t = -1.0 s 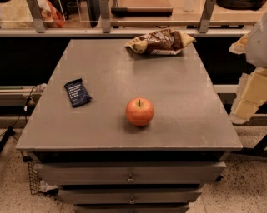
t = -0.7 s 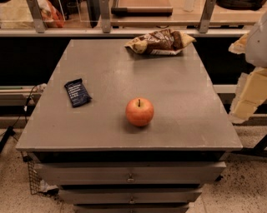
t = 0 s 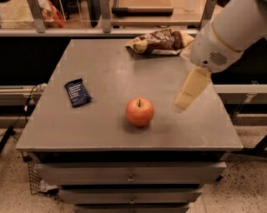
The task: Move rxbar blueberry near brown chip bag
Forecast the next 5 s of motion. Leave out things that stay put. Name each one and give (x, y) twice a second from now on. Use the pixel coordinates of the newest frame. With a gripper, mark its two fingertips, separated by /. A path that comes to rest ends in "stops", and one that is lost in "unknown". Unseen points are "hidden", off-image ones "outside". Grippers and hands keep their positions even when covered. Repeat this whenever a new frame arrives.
dark blue rxbar blueberry: (78, 93) (78, 93) (78, 93) (78, 93) (78, 93) (78, 93) (78, 93) (77, 93) (76, 92) (76, 89) (82, 82)
robot gripper with yellow fingers: (177, 109)/(179, 95) (139, 108)/(144, 91) (134, 106)/(138, 89) (115, 107)/(121, 87) (84, 110)/(94, 87) (75, 110)/(87, 86) (67, 109)/(80, 86) (66, 106)/(77, 85) (68, 99)/(76, 83) (71, 95)/(77, 82) (78, 87)/(82, 75)

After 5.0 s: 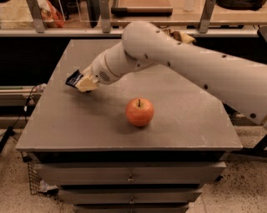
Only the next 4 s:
dark blue rxbar blueberry: (82, 82) (95, 72) (109, 63) (126, 55) (151, 53) (159, 54) (158, 54) (159, 62) (159, 65)
robot gripper with yellow fingers: (78, 87)/(82, 75) (92, 78)/(95, 65) (105, 68)/(109, 55) (123, 61)/(127, 48) (148, 59)/(153, 47) (155, 59)/(160, 48) (154, 58)/(159, 47) (148, 61)/(156, 44) (149, 62)/(158, 43)

